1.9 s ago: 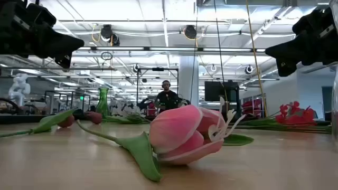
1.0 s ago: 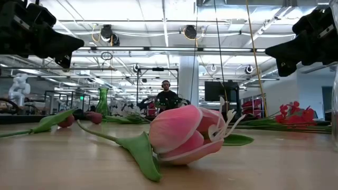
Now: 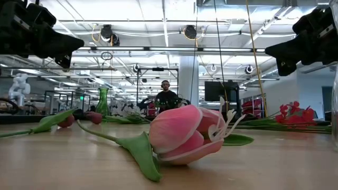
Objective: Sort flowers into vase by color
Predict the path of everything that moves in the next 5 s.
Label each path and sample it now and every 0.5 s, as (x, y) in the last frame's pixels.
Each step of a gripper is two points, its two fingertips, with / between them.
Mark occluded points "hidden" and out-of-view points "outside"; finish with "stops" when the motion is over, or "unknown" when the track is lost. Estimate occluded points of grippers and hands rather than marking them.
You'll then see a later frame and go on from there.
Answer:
red flower bunch: (288, 117) (288, 117) (288, 117) (288, 117) (288, 117) (288, 117) (288, 117) (288, 117) (289, 118) (298, 95) (298, 63)
robot's right gripper: (266, 50)/(266, 50) (264, 51)/(264, 51) (262, 48)/(262, 48) (247, 62)/(247, 62) (250, 88)/(250, 88) (255, 108)/(255, 108) (249, 110)/(251, 109) (249, 117)/(251, 115) (261, 133)/(262, 131) (268, 126)/(268, 126) (267, 70)/(267, 70)

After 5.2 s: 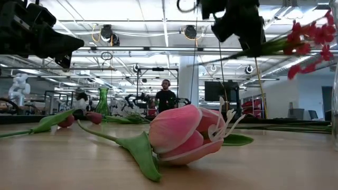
red flower bunch: (294, 46) (293, 9) (290, 22) (287, 49) (231, 70) (199, 81) (215, 87) (213, 113) (211, 129) stops
robot's right gripper: (260, 55)/(260, 55) (305, 15)/(305, 15) outside (272, 47)/(272, 47) (217, 91)/(217, 91) (197, 87)/(197, 87) (218, 96)/(210, 94) (207, 91)/(196, 87) (191, 87)/(199, 90) (208, 101)/(221, 104) (200, 116)/(232, 123)

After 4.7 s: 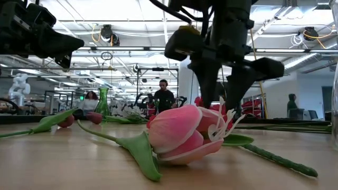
red flower bunch: (211, 129) (211, 129) (208, 122) (203, 113) hidden hidden hidden hidden hidden hidden hidden
robot's right gripper: (206, 111)/(227, 115) (204, 123)/(236, 129) (219, 153)/(234, 153) (193, 57)/(193, 57) outside outside outside outside outside outside outside

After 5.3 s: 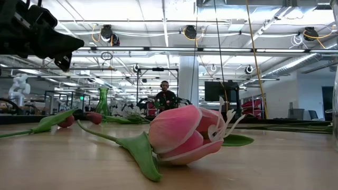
robot's left gripper: (83, 43)/(82, 43) (85, 37)/(84, 36) (91, 33)/(91, 33) (108, 35)/(108, 35) (127, 53)/(127, 53) (144, 66)/(145, 65) (144, 82)/(153, 76) (137, 101)/(148, 95) (137, 119)/(148, 114) (137, 126)/(147, 123) (141, 123)/(142, 122)
robot's right gripper: outside outside outside (316, 25)/(316, 25) (259, 31)/(259, 31) (254, 66)/(254, 66) (260, 55)/(260, 55) (262, 54)/(262, 54) stops

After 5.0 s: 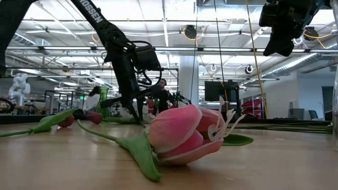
white flower bunch: (132, 114) (152, 61) (145, 23) (120, 19) (110, 26) (110, 34) (109, 48) (110, 56) (109, 65) (108, 67) (105, 66)
robot's left gripper: (141, 123)/(142, 122) (146, 64)/(146, 63) (134, 39)/(134, 39) (117, 36)/(118, 36) (107, 45)/(107, 45) (111, 54)/(111, 54) (107, 68)/(108, 68) (107, 75)/(108, 74) (105, 80)/(108, 79) (103, 75)/(106, 74) (94, 69)/(97, 68)
robot's right gripper: (264, 55)/(264, 55) (262, 60)/(262, 60) (261, 62)/(261, 62) stops

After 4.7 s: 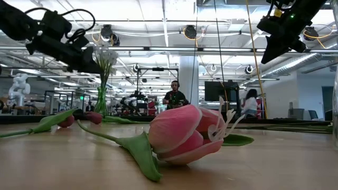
robot's left gripper: (101, 72)/(103, 71) (87, 67)/(90, 66) (89, 61)/(92, 57) (89, 66)/(93, 62) (86, 75)/(90, 72) (81, 94)/(86, 92) (94, 95)/(99, 92) (92, 96)/(97, 94) stops
robot's right gripper: (262, 64)/(262, 64) (262, 64)/(262, 64) (253, 59)/(253, 59) (205, 61)/(205, 61) (172, 66)/(172, 66) (164, 77)/(164, 77) (155, 73)/(156, 73) (134, 96)/(137, 96) (136, 104)/(140, 105) (142, 104)/(145, 106) (160, 109)/(160, 109)

